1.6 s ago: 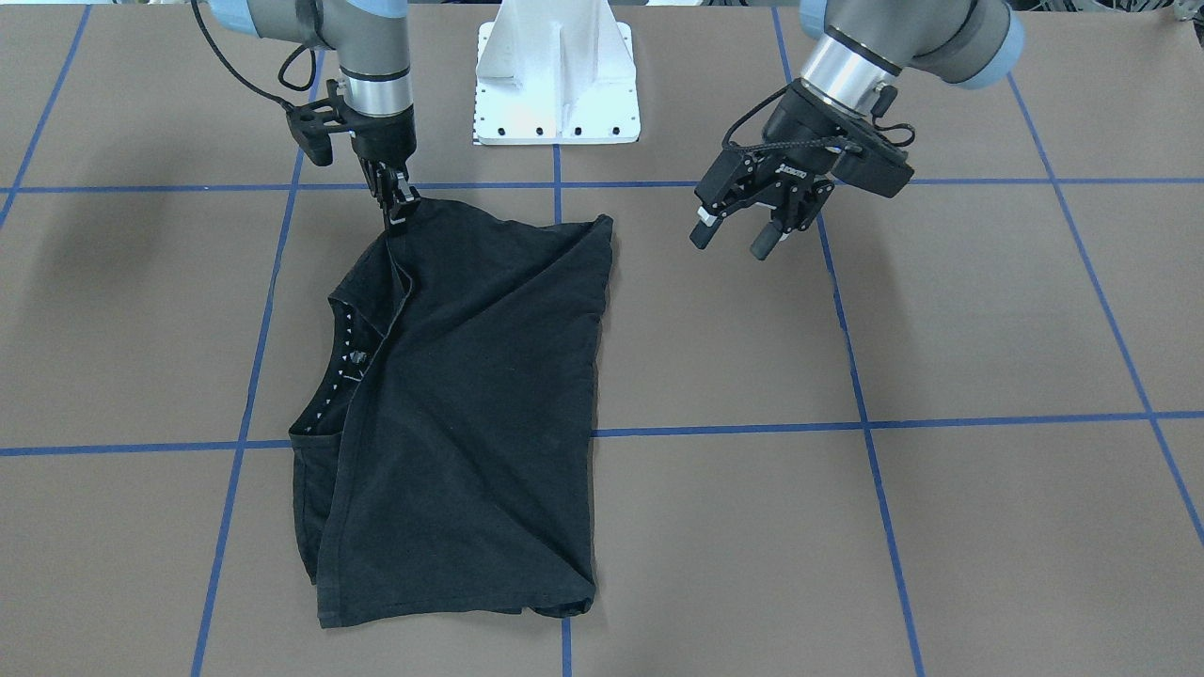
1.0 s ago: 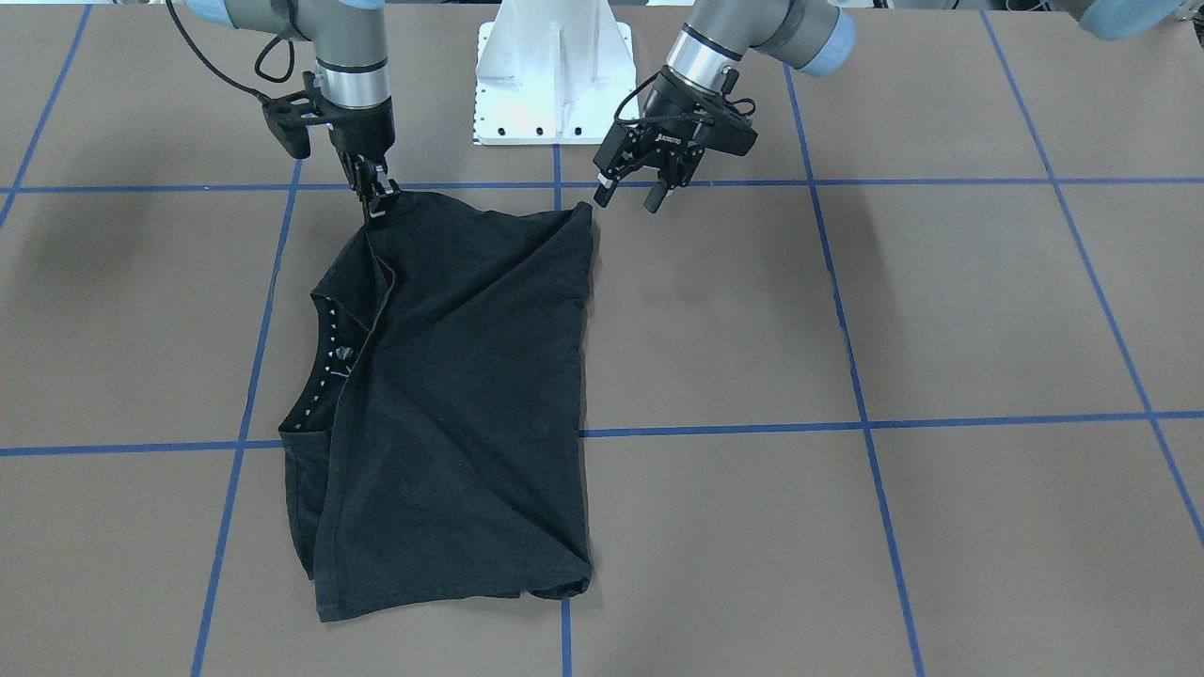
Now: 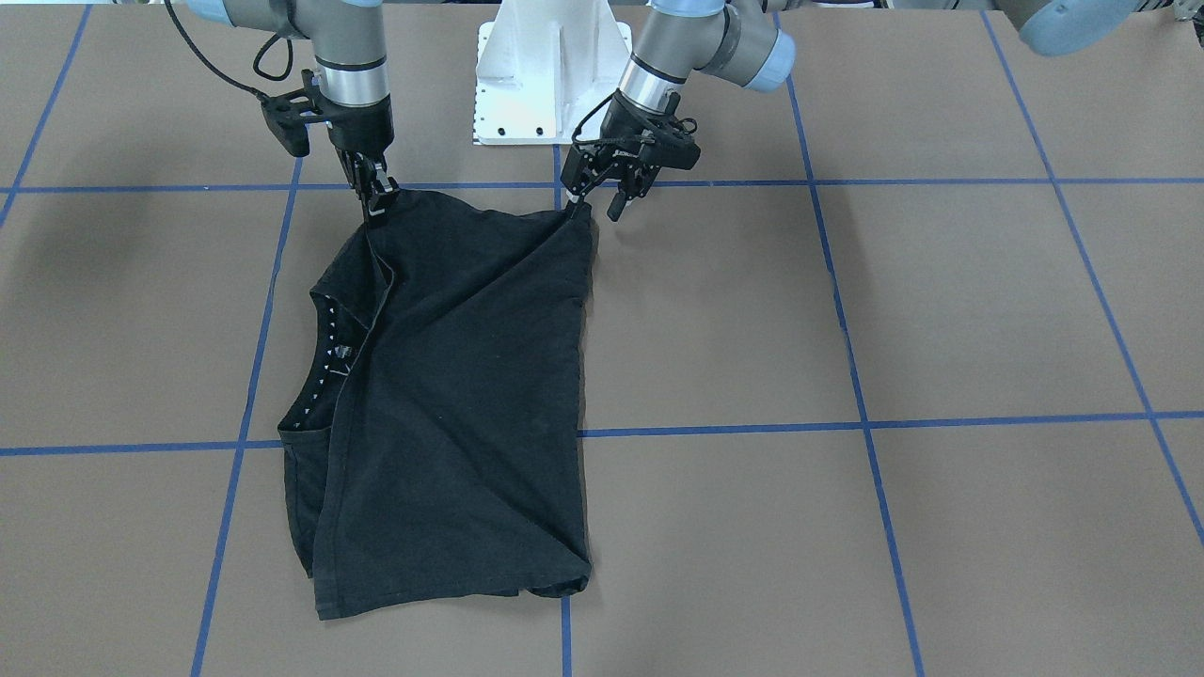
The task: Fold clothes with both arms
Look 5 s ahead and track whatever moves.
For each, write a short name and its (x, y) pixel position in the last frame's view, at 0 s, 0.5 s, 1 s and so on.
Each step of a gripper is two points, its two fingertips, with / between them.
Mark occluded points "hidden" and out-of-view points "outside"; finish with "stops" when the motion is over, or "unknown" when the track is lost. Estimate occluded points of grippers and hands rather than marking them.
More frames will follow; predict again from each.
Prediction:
black t-shirt: (448, 408) (448, 408) (448, 408) (447, 399) (446, 382) (445, 366) (442, 357) (439, 357) (439, 389) (443, 420) (445, 441)
robot's left gripper: (611, 220)/(569, 217) (598, 220)/(567, 218) (590, 217)/(569, 216) (579, 214)/(577, 214) (586, 205)/(585, 205) (590, 186)/(589, 186) (576, 154)/(575, 154) (579, 195)/(578, 195) (575, 301)/(574, 301) (579, 391)/(577, 392) (597, 482)/(570, 491)
robot's right gripper: (376, 228)/(374, 226) (376, 227)/(374, 226) (376, 227)/(374, 226) (376, 227)/(374, 226) (380, 222)/(378, 220) (384, 199)/(383, 198) (363, 175)/(362, 173) (347, 201)/(345, 200) (331, 306)/(330, 304) (314, 415)/(312, 413) (340, 532)/(316, 505)

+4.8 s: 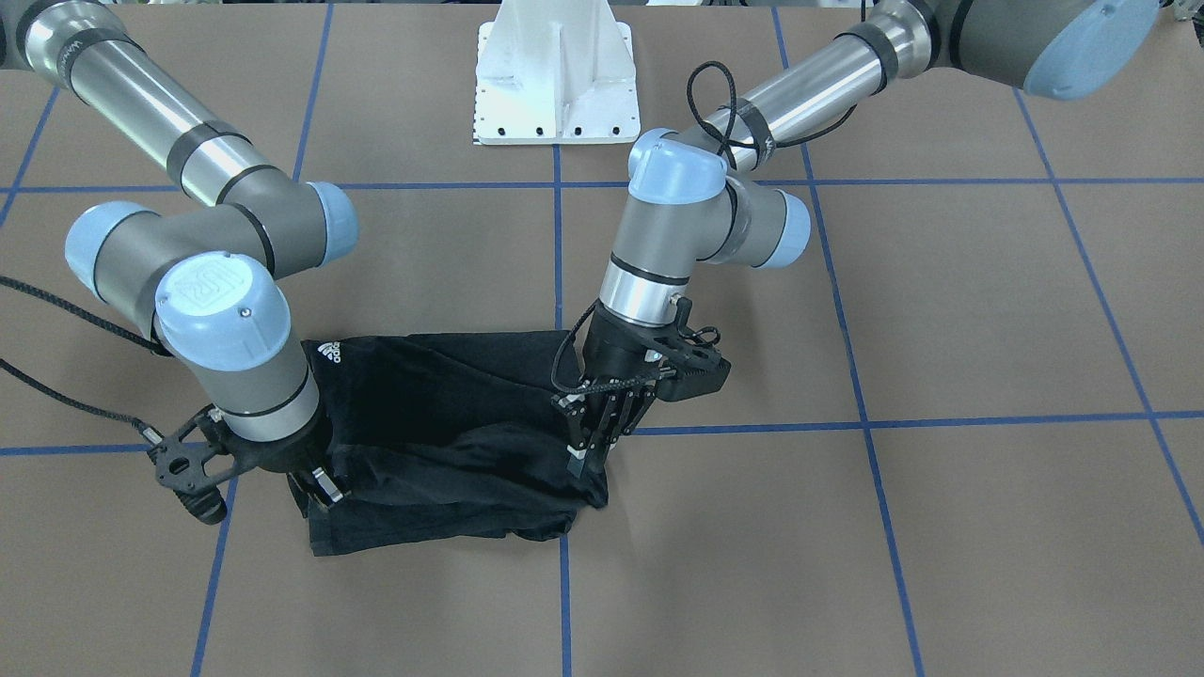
robot's left gripper: (586, 463)/(582, 464) (611, 486)/(560, 503) (656, 446)/(591, 453) (854, 368)/(782, 349) (1095, 363)/(1007, 333) outside/(1182, 317) outside outside outside outside outside
robot's right gripper: (324, 493)/(318, 486) (351, 555)/(305, 503) (321, 518)/(269, 468) (143, 464)/(73, 438) outside outside outside outside outside outside outside

